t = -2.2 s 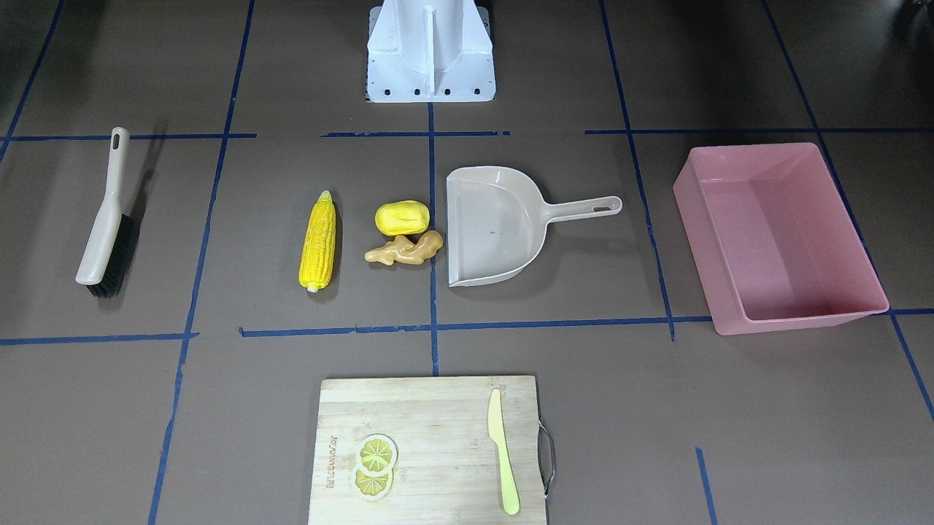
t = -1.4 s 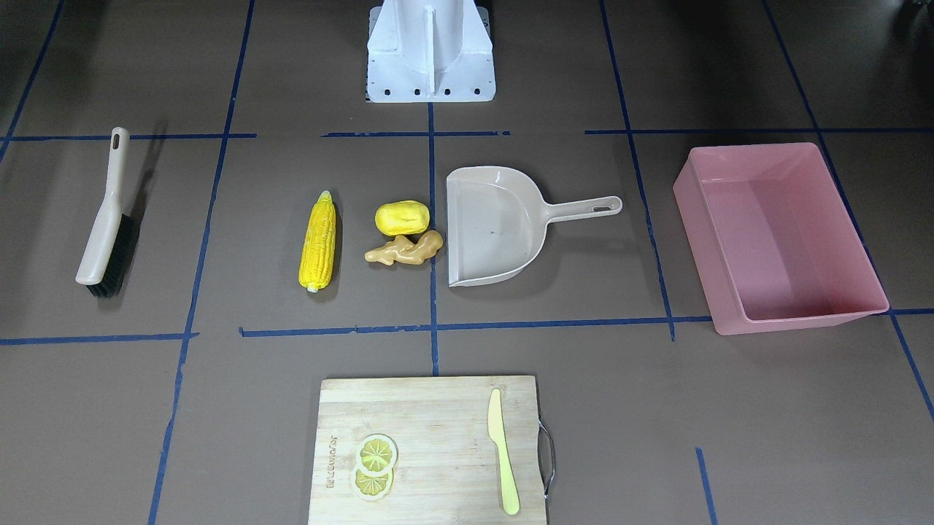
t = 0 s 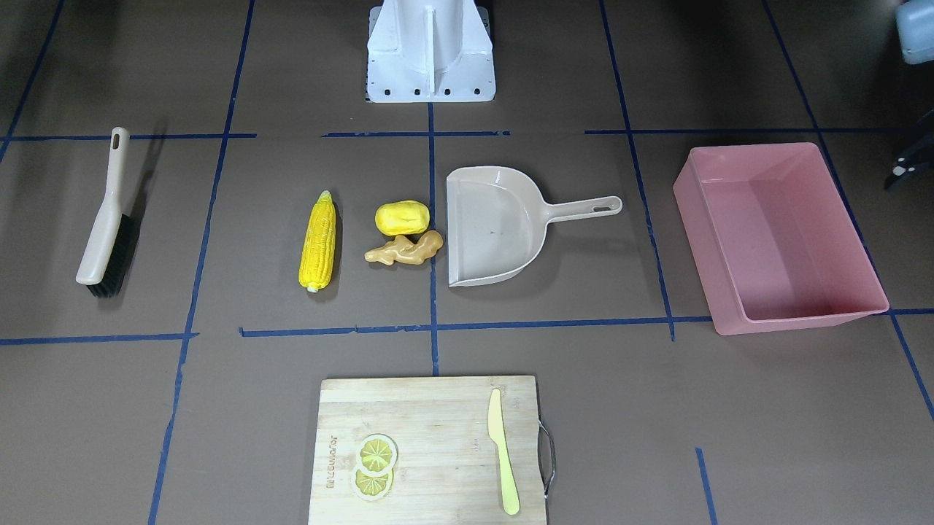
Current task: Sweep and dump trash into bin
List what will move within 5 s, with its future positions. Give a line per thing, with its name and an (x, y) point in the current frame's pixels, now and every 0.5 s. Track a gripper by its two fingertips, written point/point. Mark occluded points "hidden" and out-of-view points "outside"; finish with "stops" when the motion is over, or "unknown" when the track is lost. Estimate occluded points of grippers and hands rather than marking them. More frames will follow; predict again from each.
robot's left gripper: outside/(892, 188) (913, 236)/(844, 199) (794, 233)/(739, 193) (707, 207)/(673, 160) (644, 204)/(627, 155) (609, 216)/(598, 169) (596, 244)/(588, 198) (585, 240)/(579, 194) (582, 238)/(577, 193) (584, 239)/(578, 194) (585, 228)/(582, 210)
robot's right gripper: outside outside outside outside outside outside outside outside (8, 211)/outside (32, 213)/outside (35, 213)/outside

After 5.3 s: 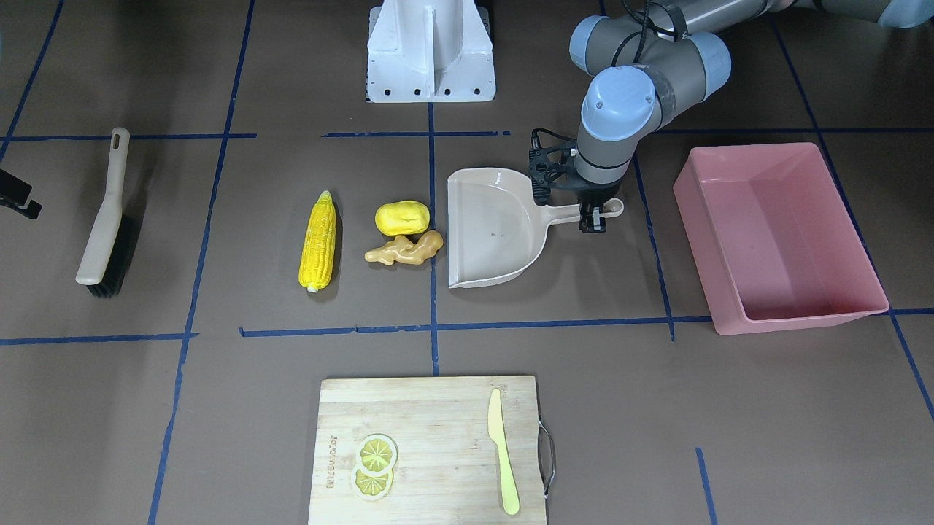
white hand brush with black bristles: (108, 226) (108, 226) (108, 226) (108, 226) (108, 226) (105, 225) (94, 221) (112, 218) (137, 216) (161, 214) (211, 211)
robot's right gripper: (35, 213)/outside (35, 209)/outside (68, 197)/(12, 190) (118, 180)/(67, 173) (145, 176)/(95, 168) (143, 180)/(95, 171) (134, 179)/(109, 174) (133, 172)/(119, 170) (144, 167)/(129, 164) (175, 166)/(160, 164) (240, 159)/(225, 158)

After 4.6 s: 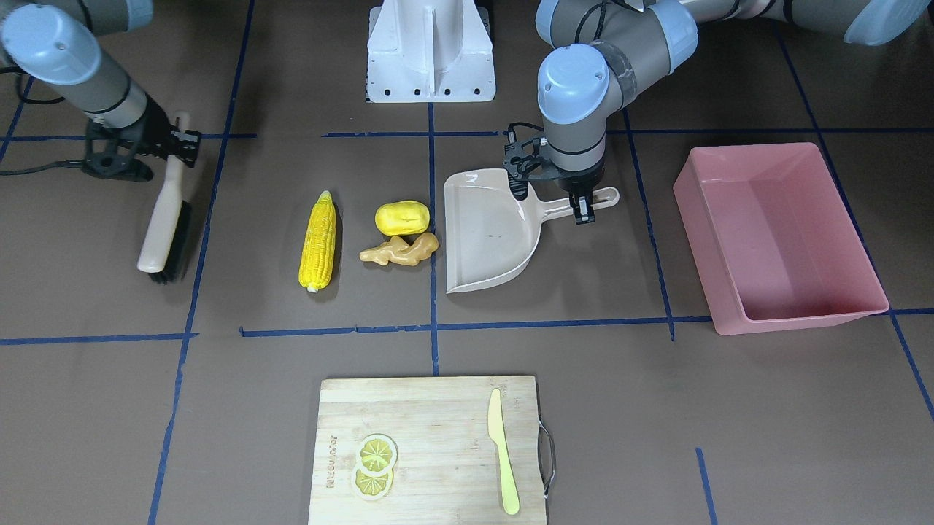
white hand brush with black bristles: (168, 213) (227, 210) (280, 208) (322, 206) (363, 204) (397, 202) (424, 201) (432, 204) (428, 206) (407, 206) (366, 211)
white dustpan: (499, 226) (497, 223) (496, 221) (495, 221) (494, 220) (493, 220) (493, 219) (490, 218) (485, 216) (480, 211) (476, 207)
yellow corn cob: (318, 244) (318, 244) (329, 242) (362, 237) (395, 233) (425, 229) (452, 225) (461, 228) (460, 228) (452, 223) (447, 219)
yellow lemon-like toy: (401, 217) (401, 217) (406, 216) (420, 210) (435, 204) (454, 198) (479, 192) (485, 194) (484, 195) (478, 190) (473, 184)
tan ginger root: (400, 251) (400, 251) (407, 248) (429, 239) (450, 229) (473, 224) (496, 222) (504, 227) (504, 229) (497, 226) (494, 224)
robot's left gripper: (582, 220)/(579, 204) (580, 218)/(578, 202) (577, 216)/(575, 200) (576, 216)/(574, 200) (576, 215)/(573, 200) (574, 214)/(572, 199) (574, 214)/(572, 198) (571, 213)/(569, 197) (566, 216)/(564, 200) (562, 217)/(560, 201) (556, 213)/(554, 196)
robot's right gripper: (191, 164)/(176, 162) (255, 159)/(240, 158) (288, 162)/(273, 161) (326, 169)/(312, 168) (364, 159)/(350, 160) (397, 157)/(384, 159) (421, 158)/(408, 159) (437, 156)/(423, 158) (427, 161)/(413, 163) (416, 158)/(401, 160) (380, 160)/(364, 161)

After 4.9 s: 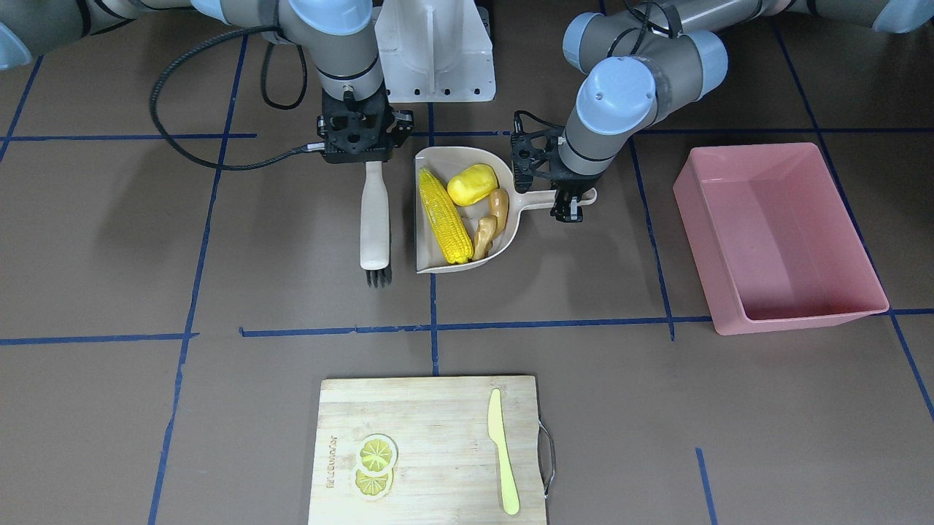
white hand brush with black bristles: (375, 209) (318, 222) (240, 219) (185, 216) (160, 216) (154, 216) (152, 216) (149, 216) (147, 216) (145, 216) (133, 213)
white dustpan: (474, 207) (486, 210) (563, 201) (665, 189) (785, 175) (858, 172) (891, 178) (898, 180) (896, 177) (894, 173) (872, 175)
yellow corn cob: (445, 219) (457, 223) (538, 214) (647, 203) (775, 191) (854, 190) (886, 199) (873, 218) (834, 242) (796, 267) (785, 275)
yellow lemon-like toy: (471, 184) (483, 184) (556, 173) (653, 159) (767, 145) (837, 142) (870, 151) (848, 165) (788, 180) (729, 194) (718, 210)
tan ginger root: (492, 223) (506, 226) (584, 213) (687, 196) (806, 175) (883, 168) (919, 169) (900, 177) (844, 189) (789, 201) (773, 204)
robot's left gripper: (556, 213)/(554, 197) (570, 215)/(567, 198) (641, 206)/(635, 188) (749, 177)/(741, 160) (864, 152)/(851, 135) outside/(919, 115) outside outside outside outside outside
robot's right gripper: (385, 159)/(370, 160) (341, 169)/(324, 170) (254, 156)/(235, 156) (205, 153)/(187, 152) (186, 152)/(167, 151) (185, 151)/(166, 150) (184, 151)/(165, 150) (184, 151)/(165, 150) (182, 151)/(163, 150) (180, 152)/(161, 151) (167, 148)/(148, 147)

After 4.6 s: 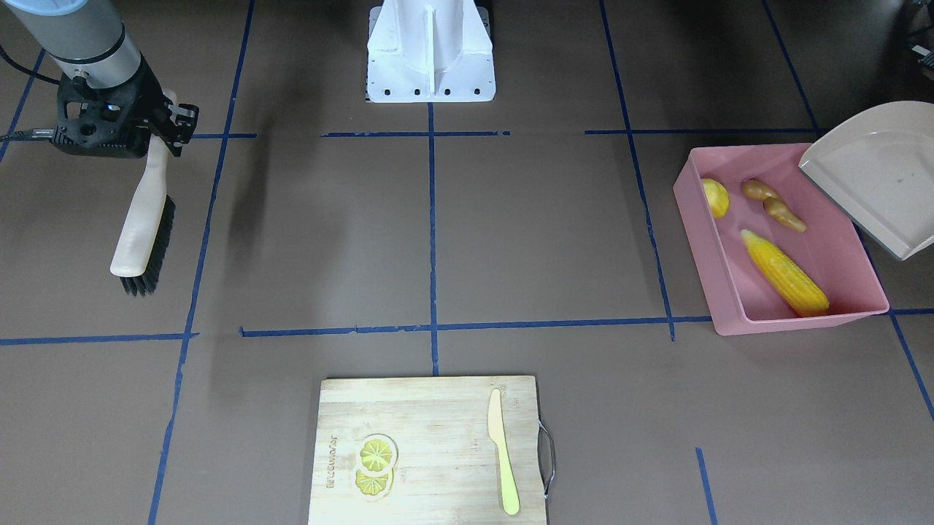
white hand brush with black bristles: (144, 216) (129, 212) (113, 209) (95, 211) (83, 212) (73, 213) (76, 215) stops
white dustpan: (893, 172) (864, 176) (822, 179) (754, 177) (697, 176) (648, 176) (610, 186) (572, 195) (543, 205) (526, 213) (517, 217)
yellow lemon-like toy: (712, 198) (720, 215) (725, 226) stops
robot's left gripper: outside outside outside/(926, 113) (869, 140)/(853, 124) (798, 143)/(786, 126) (755, 150)/(745, 133) (713, 174)/(706, 156) (668, 198)/(664, 181) (622, 210)/(621, 194) (609, 220)/(607, 203) (595, 217)/(593, 201)
robot's right gripper: (178, 152)/(159, 151) (162, 148)/(144, 146) (141, 154)/(123, 153) (124, 160)/(108, 159) (107, 162)/(92, 161) (100, 165)/(85, 163) (101, 169)/(67, 165) (72, 189)/(18, 179) (51, 207)/outside stops

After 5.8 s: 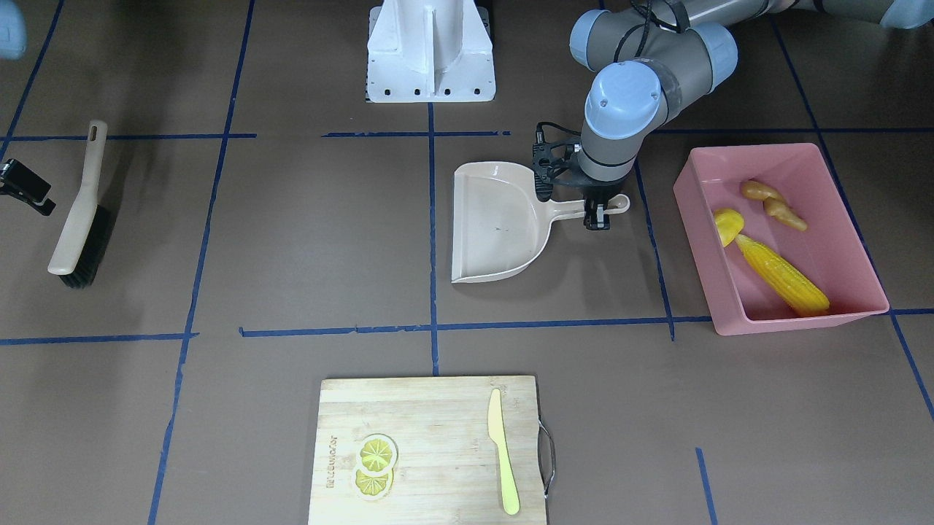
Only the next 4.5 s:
robot's left gripper: (589, 223)/(588, 206) (595, 230)/(590, 189) (602, 226)/(586, 181) (685, 234)/(640, 196) (925, 228)/(848, 211) outside/(923, 192) outside outside stops
robot's right gripper: (48, 210)/outside (49, 211)/outside (48, 211)/outside (50, 213)/outside (56, 218)/outside outside outside outside stops

